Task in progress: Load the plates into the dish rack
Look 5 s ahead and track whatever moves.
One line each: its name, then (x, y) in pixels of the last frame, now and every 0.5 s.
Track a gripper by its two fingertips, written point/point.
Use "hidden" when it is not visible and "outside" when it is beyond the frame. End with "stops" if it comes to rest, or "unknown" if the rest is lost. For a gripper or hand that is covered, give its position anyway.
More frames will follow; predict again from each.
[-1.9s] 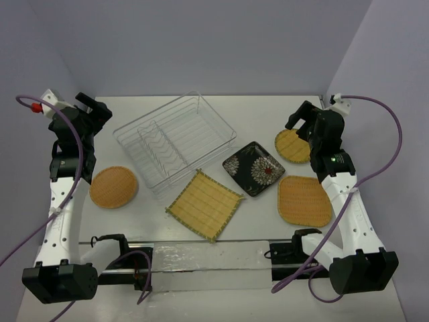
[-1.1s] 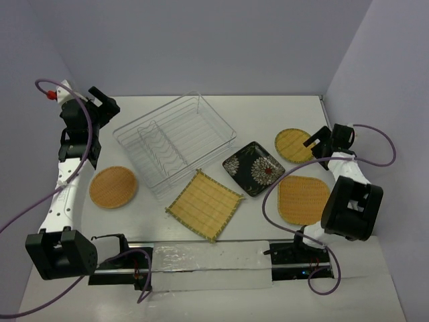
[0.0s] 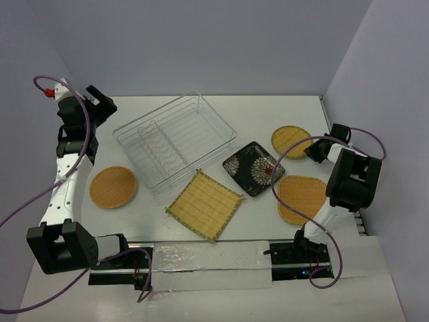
round yellow bamboo plate: (292, 142) (299, 128) (281, 113) (235, 124) (227, 124) (204, 104) (153, 103) (141, 112) (141, 116) stops
robot's left gripper: (91, 113)/(110, 99) (93, 107)/(113, 94) (144, 98)/(161, 97) (204, 108)/(214, 115) (215, 119)/(215, 119) (200, 105)/(200, 105) (139, 95)/(139, 95) (132, 105)/(132, 105) (133, 110)/(133, 110) stops
robot's right gripper: (306, 151)/(308, 154) (316, 135)/(316, 136) (305, 117)/(305, 117) (259, 120)/(259, 120) (252, 120)/(252, 120) (248, 114)/(260, 111) (270, 111)/(286, 112) (274, 117)/(293, 120) (277, 121)/(297, 124) (278, 121)/(299, 125) (280, 122)/(300, 126)

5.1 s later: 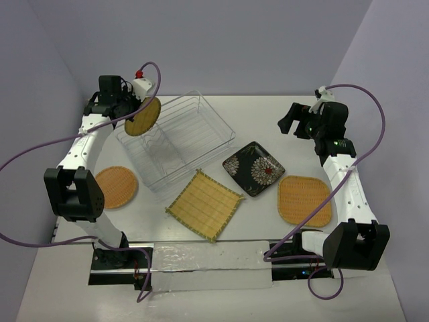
round yellow bamboo plate: (143, 116) (144, 117) (144, 116) (144, 110) (145, 123) (146, 130) (150, 130) stops
robot's left gripper: (136, 110)/(137, 110) (139, 110)/(139, 110) (138, 109)/(138, 109) (137, 103)/(137, 103) (140, 117)/(140, 117) (143, 122)/(143, 122) (140, 119)/(146, 127) (131, 94)/(149, 110) (130, 72)/(154, 80) (131, 97)/(153, 94) (126, 97)/(148, 92)
robot's right gripper: (280, 122)/(301, 126) (280, 122)/(301, 126) (280, 123)/(300, 126) (279, 123)/(300, 126) (280, 123)/(301, 126) (279, 125)/(300, 128) (279, 126)/(300, 129) (278, 136)/(298, 143) (266, 165)/(282, 176) (257, 176)/(272, 188) (261, 177)/(271, 188)

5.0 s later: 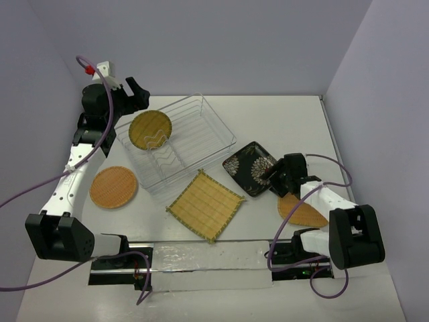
black floral square plate: (253, 168) (250, 162) (270, 157) (255, 133) (245, 131) (233, 124) (190, 115) (146, 117) (148, 120) (150, 123) (151, 127)
robot's left gripper: (126, 97)/(148, 92) (120, 96)/(143, 91) (124, 95)/(147, 93) (188, 102)/(201, 110) (221, 121)/(230, 128) (226, 121)/(226, 121) (179, 111)/(180, 112) (136, 105)/(137, 107) (139, 112)/(140, 113) (144, 113)/(145, 115) (144, 118)/(145, 120)
robot's right gripper: (261, 177)/(271, 188) (267, 177)/(267, 177) (287, 165)/(287, 165) (285, 135)/(285, 135) (269, 133)/(269, 133) (265, 128)/(268, 129) (261, 123)/(278, 126) (264, 126)/(282, 130) (268, 127)/(287, 131) (270, 129)/(289, 134) (271, 129)/(291, 134)

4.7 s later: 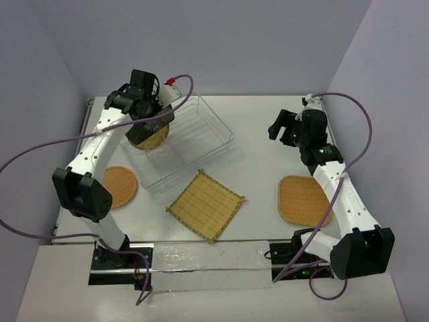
black floral square plate: (150, 123) (151, 129) stops
square yellow bamboo plate: (206, 206) (206, 206) (206, 206) (206, 206) (206, 206) (206, 206) (203, 206) (199, 208) (207, 208) (215, 202) (215, 198)
robot's left gripper: (143, 113)/(145, 115) (145, 122)/(147, 124) (147, 123)/(149, 127) (136, 105)/(150, 124) (135, 81)/(153, 100) (134, 74)/(161, 79) (141, 108)/(164, 106) (143, 111)/(165, 108) (159, 115)/(179, 117) (182, 148)/(197, 155) (193, 166)/(203, 175)
robot's right gripper: (270, 129)/(290, 134) (271, 129)/(291, 134) (272, 130)/(291, 136) (269, 131)/(288, 136) (257, 151)/(276, 154) (235, 190)/(252, 190) (227, 198)/(240, 199) (228, 201)/(229, 201) (237, 197)/(238, 197) (247, 194)/(248, 194) (249, 187)/(250, 187)

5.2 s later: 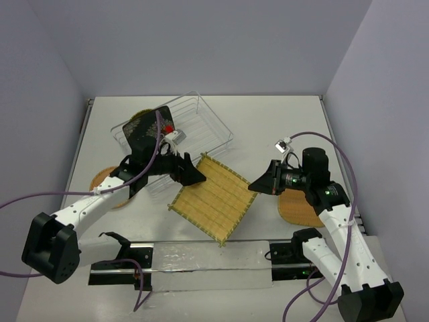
square yellow bamboo plate: (214, 199) (219, 179) (206, 129) (166, 118) (150, 126) (150, 129) (152, 131) stops
robot's left gripper: (195, 170)/(206, 178) (204, 174)/(204, 175) (194, 119)/(194, 119) (163, 99)/(163, 99) (152, 111)/(152, 112) (157, 116)/(157, 116) (160, 118)/(160, 118) (158, 118)/(159, 120) (149, 107)/(156, 121) (148, 86)/(159, 109) (154, 72)/(169, 96)
robot's right gripper: (249, 186)/(250, 186) (253, 180)/(255, 179) (258, 155)/(275, 156) (260, 152)/(279, 154) (258, 153)/(277, 155) (259, 153)/(277, 156) (262, 151)/(281, 155) (274, 148)/(292, 156) (288, 153)/(304, 166) (318, 177)/(327, 198) (338, 203)/(341, 225)

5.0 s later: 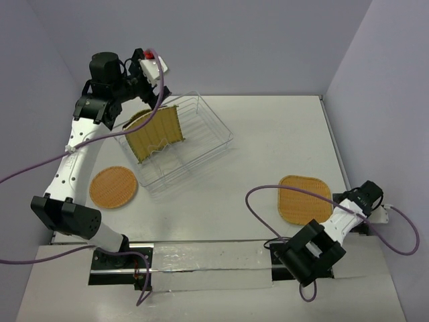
square orange wicker plate: (305, 201) (300, 194) (291, 186) (286, 174) (284, 168) (278, 165) (269, 168) (265, 169) (263, 170) (259, 170) (257, 170)
robot's left gripper: (156, 68)/(171, 92) (169, 72)/(184, 91) (179, 78)/(192, 93) (183, 80)/(197, 96) (198, 93)/(210, 108) (221, 118)/(231, 129) (232, 150)/(244, 154) (232, 168)/(247, 167) (233, 174)/(247, 170) (234, 183)/(248, 176) (236, 181)/(247, 175)
robot's right gripper: (336, 204)/(337, 226) (323, 192)/(325, 212) (311, 191)/(313, 205) (303, 191)/(304, 194) (306, 170)/(307, 172) (301, 165)/(302, 167) (293, 168)/(293, 170) (288, 170)/(289, 171) (287, 171)/(288, 173) (283, 173)/(283, 175) (279, 176)/(279, 178)

